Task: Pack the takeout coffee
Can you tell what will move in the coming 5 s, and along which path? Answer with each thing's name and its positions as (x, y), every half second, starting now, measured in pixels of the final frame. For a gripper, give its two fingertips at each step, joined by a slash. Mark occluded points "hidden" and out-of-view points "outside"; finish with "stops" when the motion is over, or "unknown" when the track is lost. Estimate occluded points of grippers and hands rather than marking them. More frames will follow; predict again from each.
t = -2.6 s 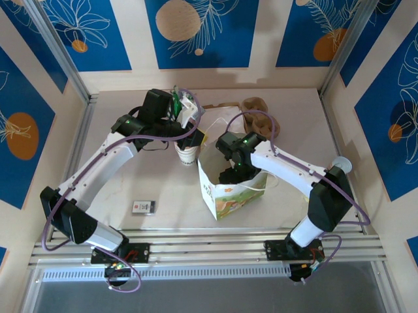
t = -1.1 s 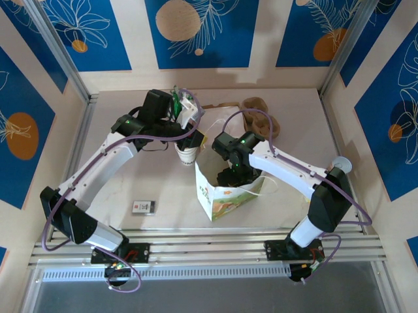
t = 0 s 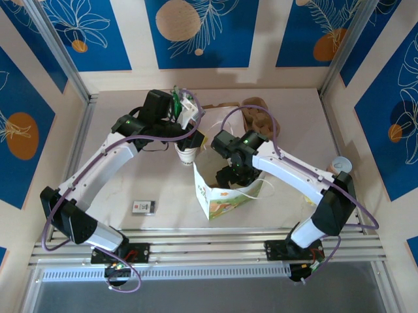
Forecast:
robot's left gripper: (207, 140)/(207, 140) (207, 141)/(207, 141) (207, 141)/(207, 141) (207, 141)/(207, 141) (207, 141)/(207, 141) (207, 142)/(207, 142) (207, 142)/(207, 142) (206, 140)/(208, 143) (198, 128)/(206, 138) (170, 102)/(181, 104) (165, 97)/(172, 97)
robot's right gripper: (228, 186)/(251, 175) (228, 186)/(251, 175) (227, 186)/(250, 175) (227, 185)/(250, 174) (226, 184)/(250, 173) (225, 184)/(248, 172) (223, 178)/(248, 166) (228, 168)/(254, 156) (234, 153)/(261, 144) (240, 148)/(267, 140) (244, 154)/(270, 146)

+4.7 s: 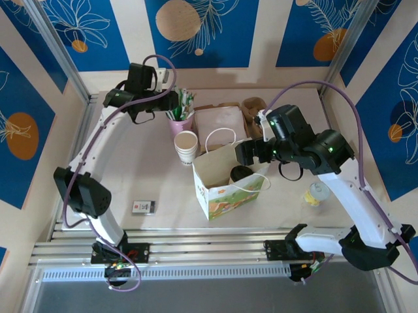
white wrapped straw: (172, 113) (172, 113) (172, 113) (172, 113) (172, 113) (172, 112) (172, 108) (174, 107) (188, 121) (202, 136) (210, 156)
robot's left gripper: (167, 101)/(176, 100) (165, 98)/(171, 98) (162, 102)/(167, 102) (161, 102)/(168, 102) (164, 101)/(169, 101) (167, 101)/(167, 101) (165, 90)/(165, 90) (160, 77)/(160, 77) (148, 81)/(148, 81) (182, 113)/(182, 113) (205, 134)/(205, 134)
robot's right gripper: (241, 151)/(267, 144) (244, 155)/(270, 147) (245, 158)/(271, 150) (246, 159)/(271, 151) (246, 160)/(272, 152) (246, 160)/(271, 152) (248, 160)/(273, 152) (249, 157)/(274, 151) (255, 149)/(280, 146) (257, 145)/(282, 145) (257, 145)/(282, 146)

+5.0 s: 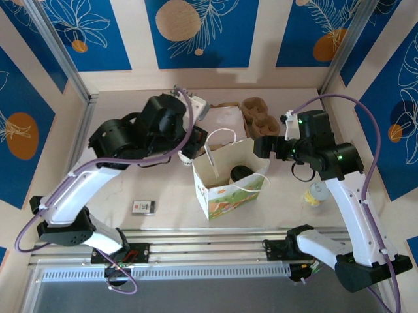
white wrapped straw: (210, 156) (212, 174) (210, 181) (211, 181) (212, 182) (211, 183) (206, 187) hidden hidden hidden hidden
white paper napkin: (221, 126) (221, 126) (221, 126) (221, 126) (221, 126) (221, 126) (221, 126) (221, 125) (220, 121) (220, 110) (223, 88)
robot's left gripper: (206, 134)/(206, 134) (206, 139)/(219, 148) (146, 127)/(174, 141) (108, 151)/(138, 155) (104, 154)/(135, 157) stops
robot's right gripper: (257, 145)/(282, 146) (256, 139)/(279, 142) (238, 122)/(260, 125) (224, 109)/(244, 110) (214, 117)/(233, 115) (210, 126)/(228, 122) (211, 130)/(229, 124) (216, 129)/(224, 126) (219, 125)/(222, 124) (220, 113)/(222, 112) (220, 87)/(222, 87)

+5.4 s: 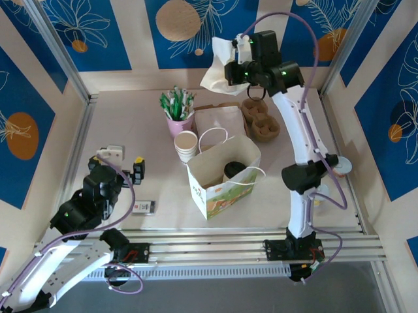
printed paper bag: (223, 175) (223, 175) (223, 175) (223, 175) (223, 175) (223, 175) (223, 175) (223, 175) (237, 156) (231, 158) (231, 158)
coffee cup with black lid: (234, 174) (234, 174) (234, 174) hidden hidden (234, 174) (234, 174) (234, 174) hidden (240, 164) (240, 164)
white paper napkin: (226, 68) (232, 96) (230, 129) (229, 149) (229, 156) (226, 156) (221, 162) (219, 165) (253, 149) (240, 152) (240, 152)
robot's left gripper: (108, 155)/(138, 158) (116, 154)/(145, 158) (117, 154)/(145, 158) (118, 154)/(146, 158) (120, 154)/(148, 159) (120, 154)/(148, 159) (121, 154)/(149, 159) (123, 154)/(151, 159) (115, 155)/(143, 156) (113, 156)/(141, 155) (108, 154)/(134, 149)
robot's right gripper: (226, 71)/(227, 71) (231, 99)/(231, 98) (230, 136)/(230, 136) (227, 153)/(228, 152) (227, 154)/(236, 150) (227, 150)/(238, 144) (230, 158)/(243, 152) (237, 157)/(259, 150) (262, 142)/(285, 142) (258, 133)/(282, 129) (284, 135)/(307, 142)

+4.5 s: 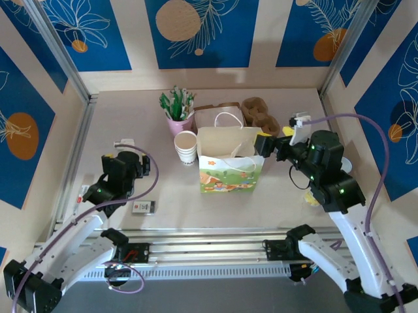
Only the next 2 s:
robot's left gripper: (113, 156)/(141, 155) (108, 154)/(134, 149) (106, 158)/(129, 152) (119, 151)/(142, 150) (120, 148)/(143, 147)
robot's right gripper: (259, 133)/(283, 129) (284, 136)/(307, 142) (271, 147)/(292, 150) (268, 145)/(289, 147) (267, 145)/(288, 146)

